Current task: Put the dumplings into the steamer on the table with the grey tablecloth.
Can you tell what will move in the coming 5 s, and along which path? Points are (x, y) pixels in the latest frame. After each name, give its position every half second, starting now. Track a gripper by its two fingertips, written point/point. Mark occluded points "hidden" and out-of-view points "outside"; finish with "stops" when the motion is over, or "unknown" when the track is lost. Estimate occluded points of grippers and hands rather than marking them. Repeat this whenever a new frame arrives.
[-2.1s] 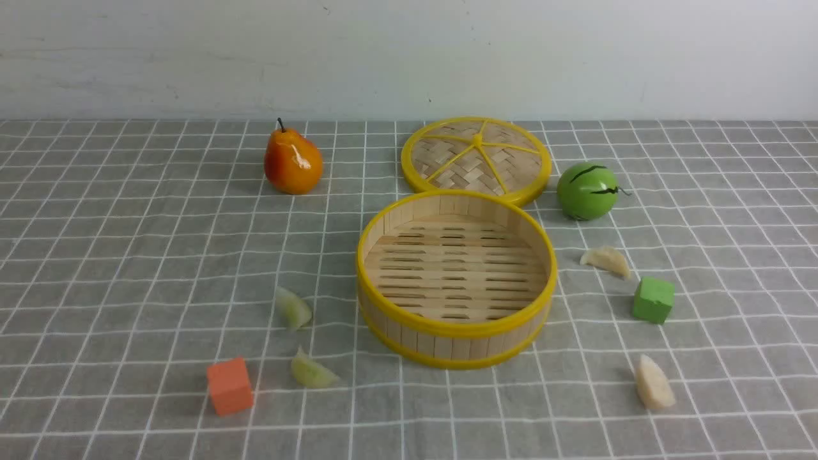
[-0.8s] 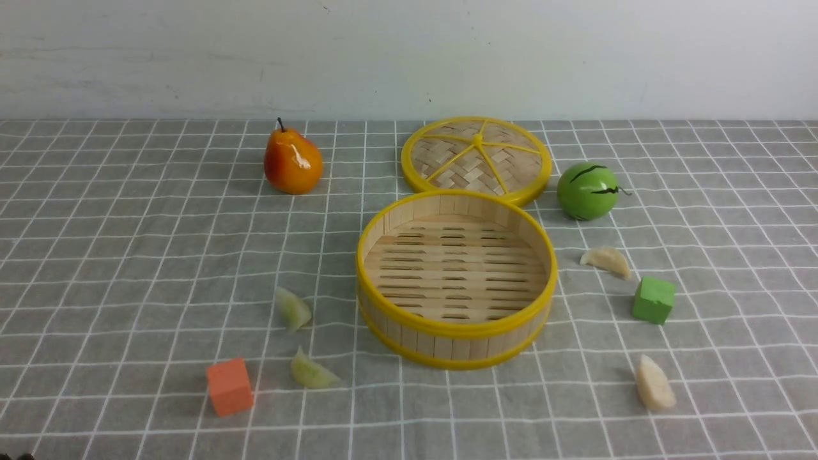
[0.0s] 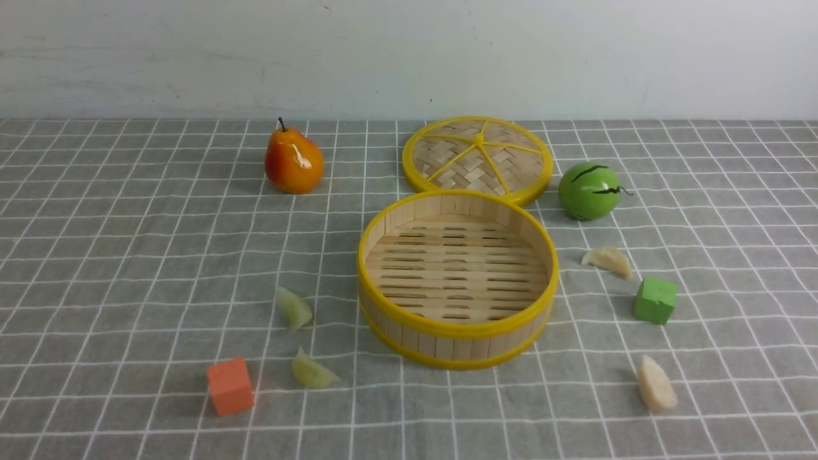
pale green dumpling: (294, 308) (294, 308) (294, 308) (294, 308) (294, 308) (294, 308) (296, 285) (339, 252) (408, 232) (418, 248) (423, 245)
robot's left gripper: outside outside (21, 171)/(40, 162) (122, 235)/(122, 235) (276, 281)/(287, 277) (280, 304)/(325, 302) (288, 312)/(312, 312) (347, 196)/(372, 193) (411, 232)/(432, 228) (393, 213)/(430, 209) (275, 318)/(320, 322)
robot's right gripper: outside outside outside (728, 408)/(730, 408) (694, 416)/(696, 415) (694, 411)/(696, 411) (690, 409)/(692, 408) (690, 405)/(692, 405) stops

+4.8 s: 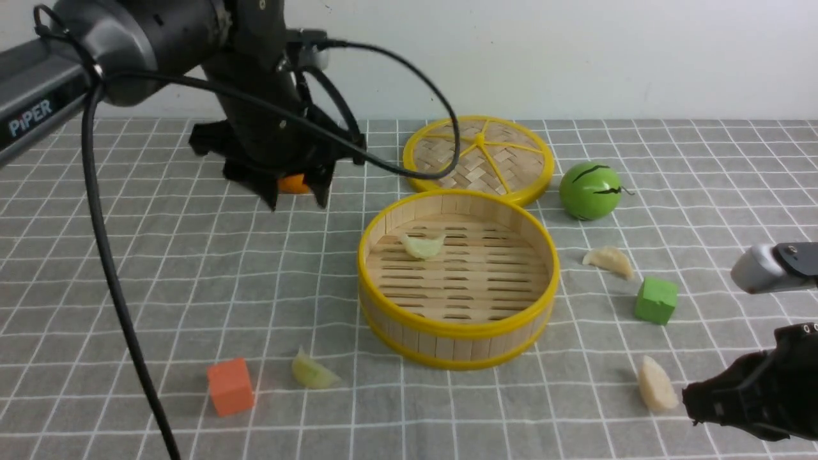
pale green dumpling: (313, 371) (313, 371) (304, 374) (381, 206) hidden (422, 287) stops
cream dumpling: (656, 385) (656, 385) (656, 385) (656, 385) (656, 385) (656, 385) (656, 385) (656, 385) (663, 390) (530, 250) (485, 242)
robot's left gripper: (281, 206)/(326, 208) (285, 365)/(330, 362) (301, 374)/(323, 374) (380, 195)/(402, 192) (421, 283)/(443, 286) (414, 223)/(457, 229) (259, 61)/(277, 62) (94, 319)/(94, 319) (97, 335)/(97, 335) (102, 318)/(102, 318) (102, 318)/(102, 318)
robot's right gripper: (687, 403)/(689, 403) (685, 401)/(687, 401) (671, 396)/(674, 395) (673, 389)/(675, 388) (666, 399)/(669, 399) (662, 402)/(670, 400) (691, 414)/(736, 409) (646, 365)/(688, 365) (636, 390)/(658, 385) (517, 241)/(536, 236) (458, 244)/(477, 239)

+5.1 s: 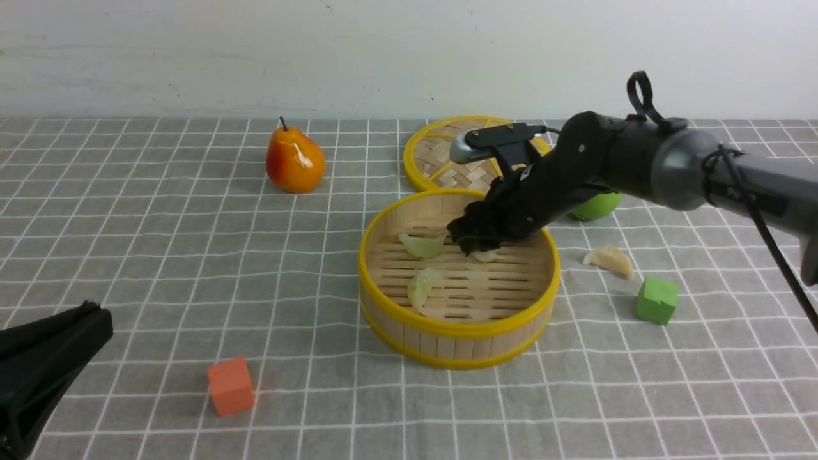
cream dumpling: (608, 262) (608, 262) (597, 205) (586, 148) (513, 232) (477, 280) stops
robot's left gripper: (102, 318)/(102, 318) (114, 329)/(114, 329) (154, 340)/(154, 340) (156, 337)/(156, 337) (161, 326)/(161, 326) (166, 316)/(166, 316) (159, 329)/(160, 329) (158, 329)/(160, 330) (157, 328)/(161, 331) (158, 329)/(164, 334) (155, 334)/(162, 339)
robot's right gripper: (460, 246)/(482, 240) (572, 167)/(610, 153) (594, 269)/(614, 259) (597, 176)/(612, 170) (469, 272)/(478, 260) (494, 252)/(516, 224) outside outside outside (809, 442)/(811, 442) outside

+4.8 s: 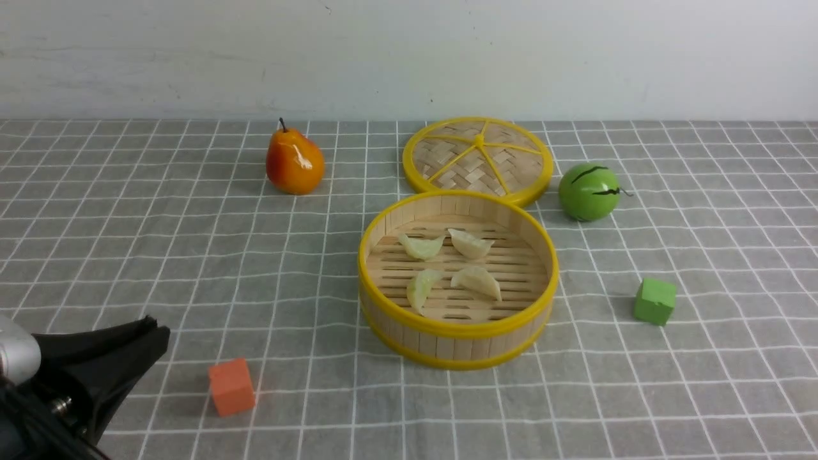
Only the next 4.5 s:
robot's left gripper: (156, 333)/(162, 338) (154, 334)/(162, 340) (153, 335)/(162, 341) (96, 357)/(106, 363) (7, 441)/(7, 441) outside stops

